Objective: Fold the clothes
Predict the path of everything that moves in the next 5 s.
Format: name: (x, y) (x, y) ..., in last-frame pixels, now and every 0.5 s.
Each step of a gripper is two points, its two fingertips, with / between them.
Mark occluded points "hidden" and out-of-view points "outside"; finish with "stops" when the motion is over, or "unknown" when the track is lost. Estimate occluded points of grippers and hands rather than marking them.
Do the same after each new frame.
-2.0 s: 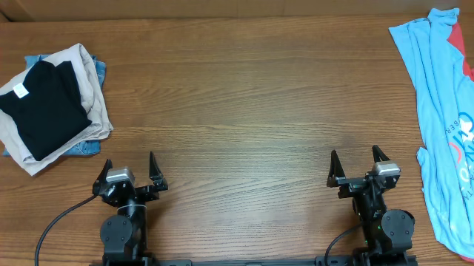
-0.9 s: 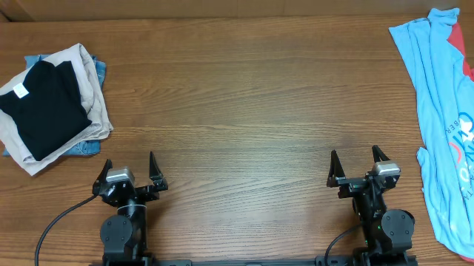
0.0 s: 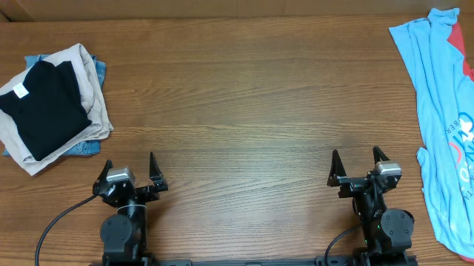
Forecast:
light blue printed T-shirt: (450, 124) (450, 124) (450, 124) (450, 124) (450, 124) (450, 124) (445, 113) (436, 95) (402, 106) (391, 111) (391, 111)
robot's left gripper: (111, 162)/(151, 154) (98, 155)/(141, 146) (95, 139)/(141, 131) stops
robot's right gripper: (335, 151)/(374, 148) (344, 138)/(385, 138) (345, 96)/(386, 99) (410, 132)/(442, 158) (412, 154)/(437, 178) (420, 171)/(426, 177) (429, 169)/(429, 169) (405, 85)/(405, 85) (276, 78)/(276, 78) (282, 103)/(296, 101) (287, 137)/(314, 134)

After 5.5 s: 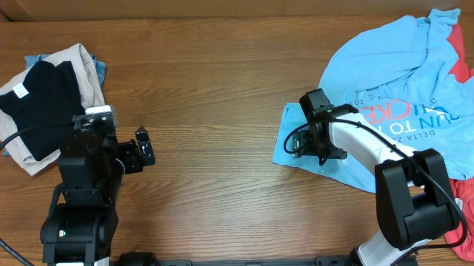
light blue printed T-shirt: (391, 111) (395, 108) (405, 82) (325, 85) (281, 92) (280, 93) (280, 93) (273, 91) (253, 84) (243, 81) (243, 81)
robot's left gripper: (96, 137)/(141, 129) (96, 137)/(142, 129) (96, 135)/(142, 127) (96, 134)/(142, 126) (101, 132)/(146, 125) (151, 130)/(184, 125) (185, 130)/(210, 127) (194, 121)/(194, 121) (90, 57)/(125, 42) (182, 122)/(213, 113) (214, 141)/(237, 132)
robot's right gripper: (300, 152)/(331, 153) (314, 154)/(314, 154) (291, 66)/(291, 66) (208, 57)/(209, 57) (219, 55)/(253, 49) (330, 54)/(369, 62) (350, 65)/(390, 77) stops

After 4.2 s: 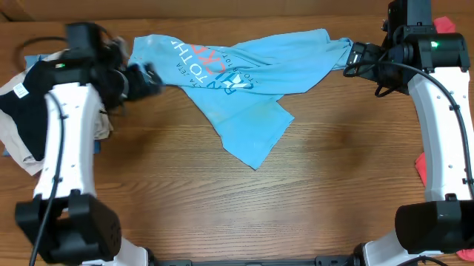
light blue printed T-shirt: (243, 81) (243, 81) (243, 81) (239, 87) (228, 96) (218, 99) (218, 99) (218, 99) (218, 99) (214, 95) (223, 98)
robot's left gripper: (136, 102)/(168, 88) (205, 132)/(231, 125) (218, 135)/(234, 129) (213, 141)/(214, 141) (126, 135)/(127, 135) (124, 136)/(124, 136) (124, 136)/(124, 136) (124, 136)/(124, 136) (124, 136)/(124, 136) (115, 126)/(115, 126) (36, 68)/(36, 68)
robot's right gripper: (350, 68)/(390, 80) (350, 68)/(390, 80) (350, 69)/(390, 81) (350, 70)/(390, 82) (345, 76)/(383, 87) (320, 125)/(352, 136) (314, 133)/(334, 141) (316, 135)/(331, 140) (323, 139)/(325, 140) (335, 129)/(335, 129) (406, 44)/(406, 44)

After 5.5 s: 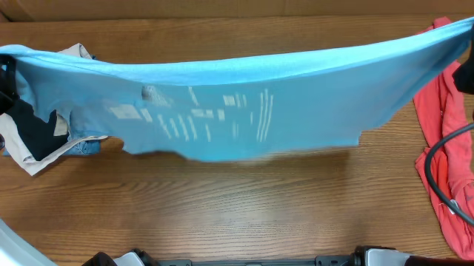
light blue printed T-shirt: (236, 102) (238, 85) (241, 67) (242, 60) (240, 93) (233, 105) (230, 107) (228, 114) (227, 102) (228, 94) (228, 93)
robot's left gripper: (6, 61)/(6, 61) outside outside (159, 104)/(159, 104) (141, 161)/(141, 161) (120, 169)/(120, 169) (123, 170)/(123, 170) (123, 182)/(123, 182) (123, 145)/(123, 145) (120, 117)/(122, 115) (131, 111)/(133, 109)
robot's right gripper: outside (397, 1)/(397, 1) outside (392, 71)/(392, 72) (383, 128)/(383, 128) (379, 163)/(380, 163) (380, 157)/(380, 157) (379, 169)/(379, 169) (378, 137)/(378, 137) (371, 113)/(371, 113) (362, 114)/(362, 114)

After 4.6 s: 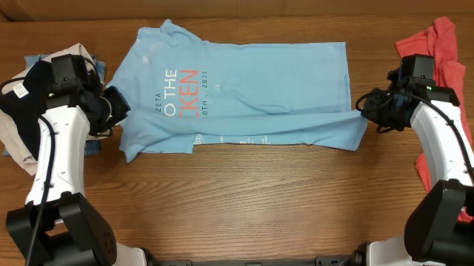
robot's left gripper: (122, 114)/(125, 112) (133, 118)/(135, 116) (123, 125)/(136, 116) (130, 125)/(140, 119) (138, 120)/(138, 120) (133, 125)/(143, 119) (137, 123)/(137, 123) (127, 119)/(139, 113) (130, 120)/(142, 114) (136, 119)/(140, 117) (136, 119)/(141, 116)
robot's right gripper: (369, 113)/(369, 113) (362, 114)/(362, 114) (360, 112)/(361, 112) (360, 114)/(360, 114) stops

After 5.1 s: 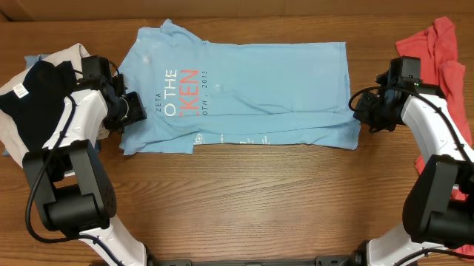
light blue printed T-shirt: (228, 93) (228, 93) (228, 93) (228, 93) (227, 92) (227, 91) (227, 90) (227, 90) (227, 90) (230, 92) (242, 100)
robot's left gripper: (131, 120)/(145, 114) (140, 118)/(142, 118) (130, 124)/(148, 117) (140, 120)/(140, 120) (120, 110)/(120, 110) (123, 102)/(123, 102) (118, 102)/(118, 102) (114, 109)/(129, 100) (127, 133)/(141, 124) (135, 138)/(149, 129) (136, 144)/(150, 136)
robot's right gripper: (359, 117)/(360, 117) (359, 117)/(360, 117) (359, 118)/(360, 118) (359, 118)/(360, 118) (362, 114)/(363, 114) (363, 108)/(364, 108) (359, 97)/(359, 97) (347, 97)/(360, 100) (338, 130)/(354, 134) (342, 142)/(343, 142) (369, 156)/(369, 156)

